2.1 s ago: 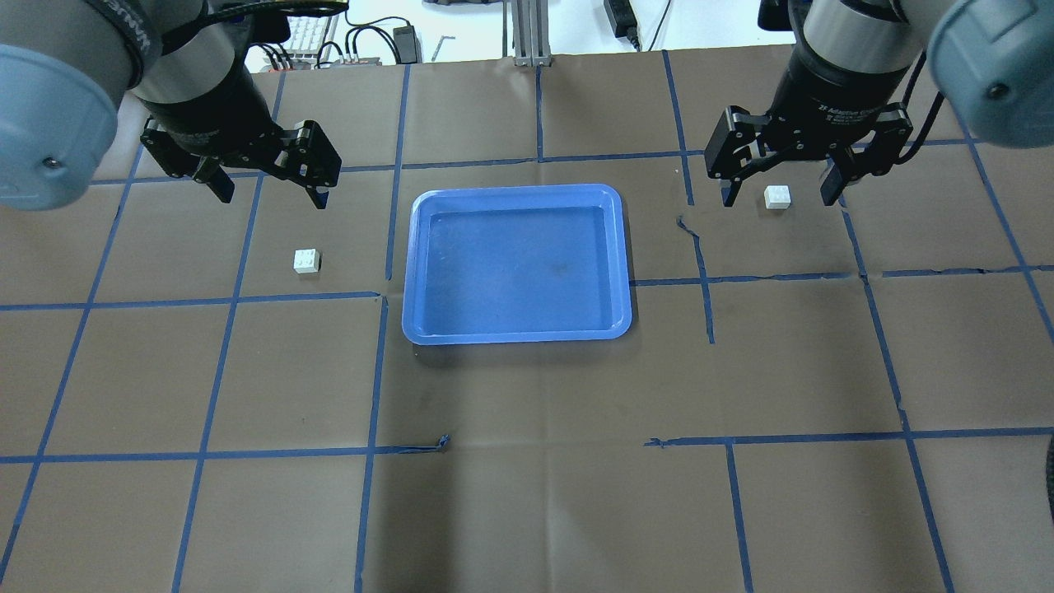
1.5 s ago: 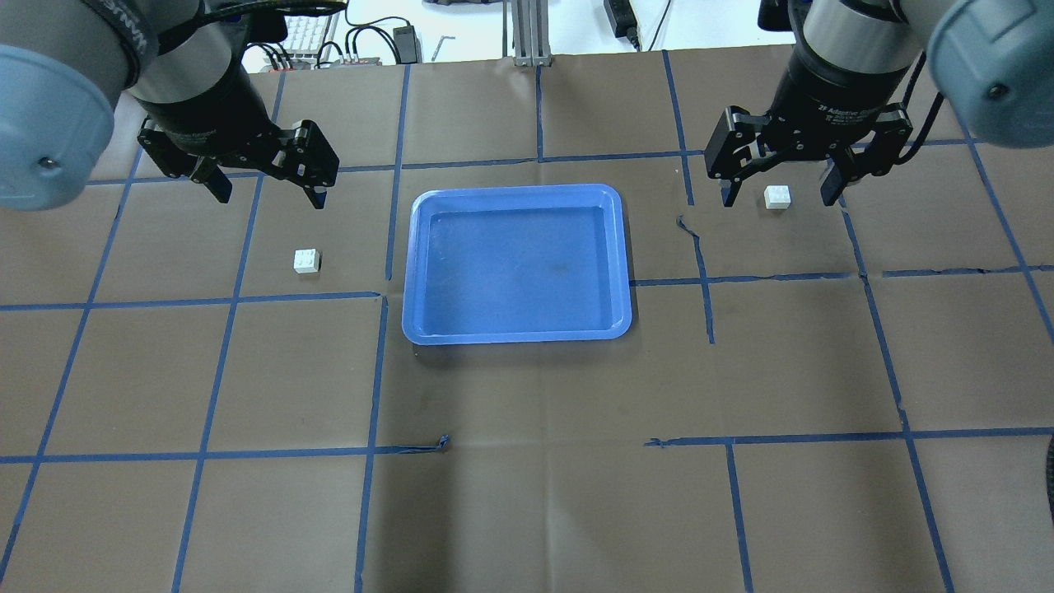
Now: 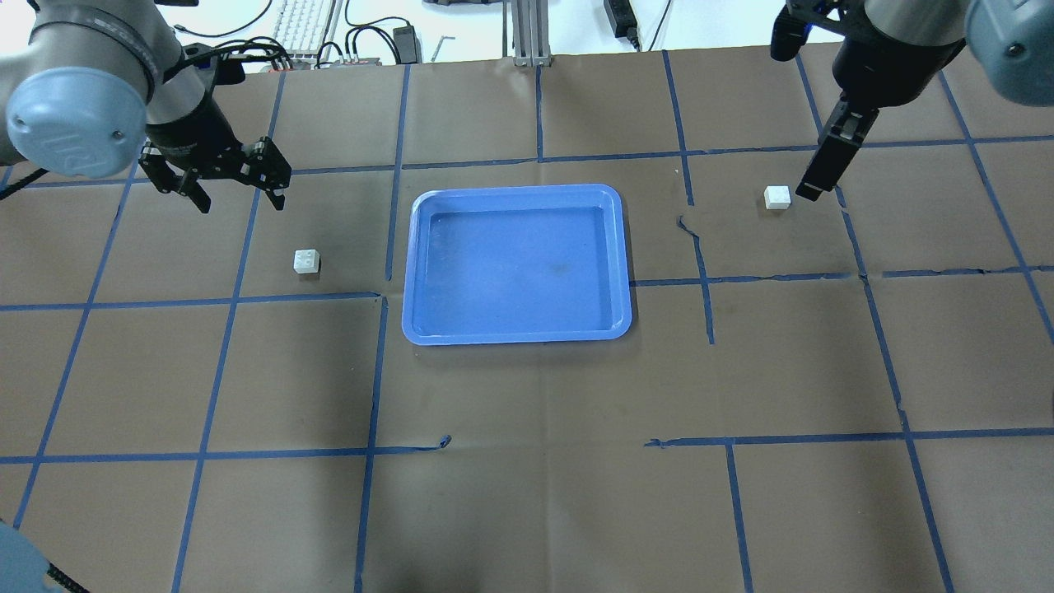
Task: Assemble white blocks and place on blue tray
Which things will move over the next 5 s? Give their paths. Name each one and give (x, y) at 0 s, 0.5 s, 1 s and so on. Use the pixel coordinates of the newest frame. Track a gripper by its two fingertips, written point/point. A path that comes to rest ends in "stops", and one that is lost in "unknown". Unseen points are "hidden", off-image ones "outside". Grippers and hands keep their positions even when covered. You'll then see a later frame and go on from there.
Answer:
small white block: (306, 260) (306, 260) (306, 260) (306, 260) (305, 259) (315, 247) (414, 247) (465, 260) hidden hidden hidden
small white block: (777, 198) (777, 198) (777, 198) (777, 198) (777, 198) (777, 198) (777, 198) (777, 198) (779, 195) (774, 204) (768, 217)
robot's left gripper: (209, 208)/(278, 206) (245, 228)/(305, 230) (274, 255)/(329, 257) (283, 263)/(333, 265) (298, 263)/(319, 264) (311, 249)/(332, 251) (416, 245)/(436, 253) (469, 260)/(486, 274) (485, 262)/(489, 282) (511, 274)/(509, 294) (513, 268)/(509, 308)
robot's right gripper: (805, 194)/(833, 139) (857, 152)/(837, 93) (869, 124)/(843, 73) (851, 162)/(834, 114) (804, 193)/(795, 144) (787, 213)/(779, 165) (789, 223)/(780, 179) (784, 215)/(778, 182) (781, 206)/(778, 188) (790, 190)/(787, 172) (792, 198)/(788, 178)

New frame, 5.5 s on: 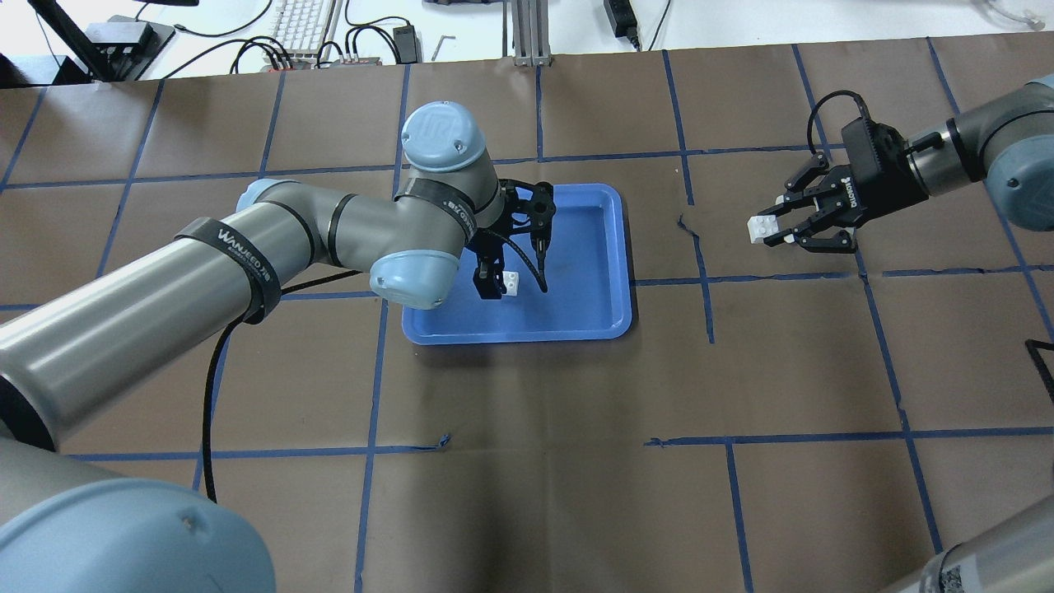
small white block: (762, 229) (695, 236) (627, 244) (559, 251) (542, 268) (531, 283) stops
robot's left gripper: (508, 241)/(503, 295) (478, 196)/(475, 253) (403, 185)/(406, 247) (344, 185)/(366, 249) (298, 191)/(352, 237) (272, 186)/(349, 205) (245, 190)/(333, 189) stops
robot's right gripper: (765, 240)/(760, 219) (698, 252)/(693, 231) (614, 250)/(614, 229) (554, 264)/(557, 244) (538, 283)/(540, 263) (534, 292)/(536, 273) stops

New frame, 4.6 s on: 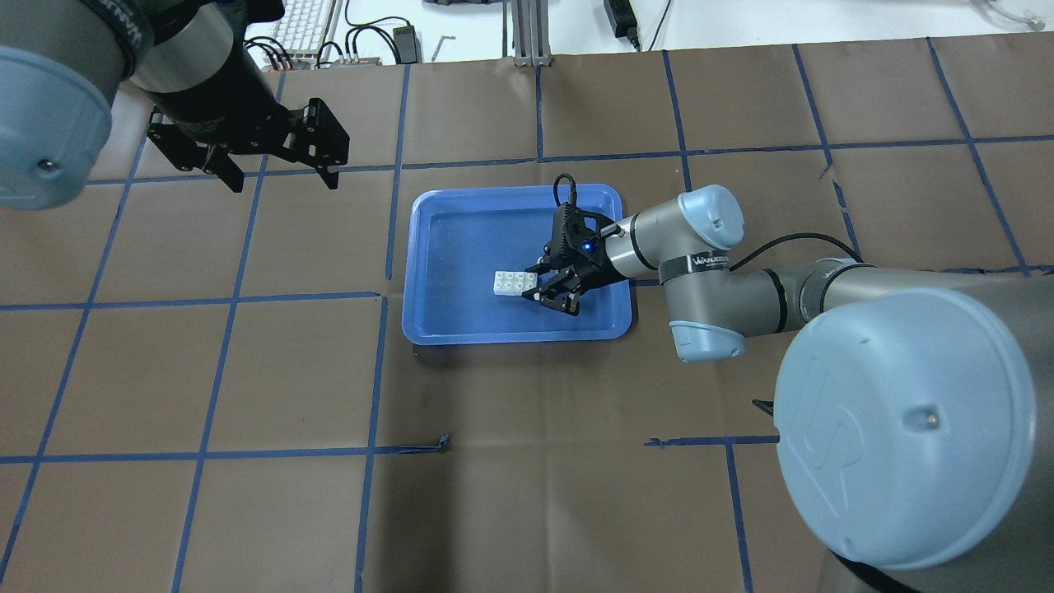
robot's right gripper: (528, 294)/(530, 275) (528, 295)/(530, 276) (528, 296)/(530, 276) (528, 295)/(530, 276) (528, 298)/(531, 272) (528, 299)/(531, 269) (529, 284)/(539, 237) (549, 242)/(569, 196) (626, 219)/(655, 177) (712, 207)/(770, 183) (736, 204)/(817, 202)

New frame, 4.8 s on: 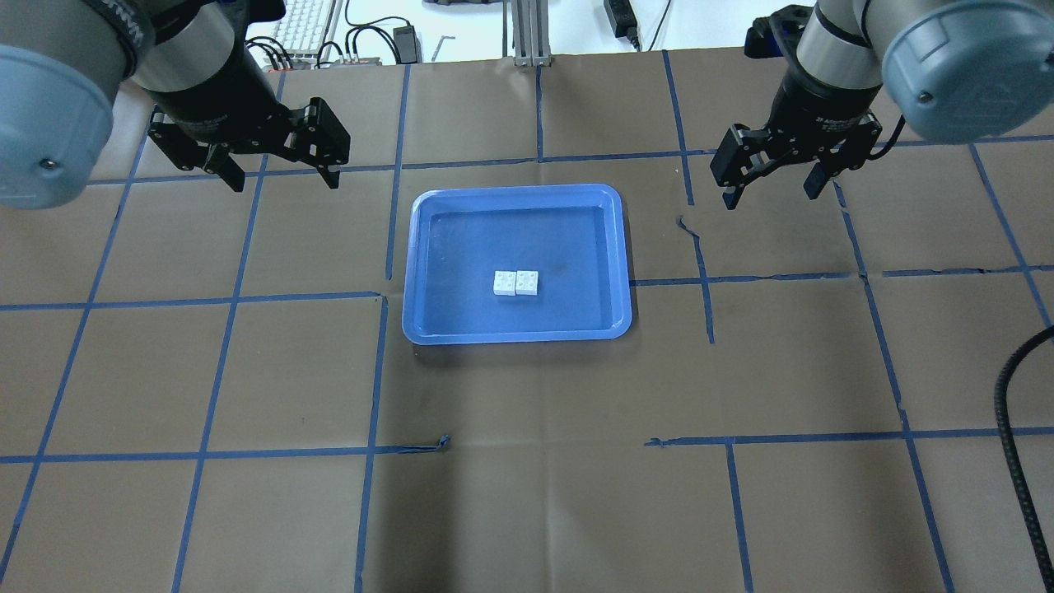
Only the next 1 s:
robot's right gripper: (730, 204)/(805, 195) (741, 206)/(830, 210) (721, 205)/(812, 215)

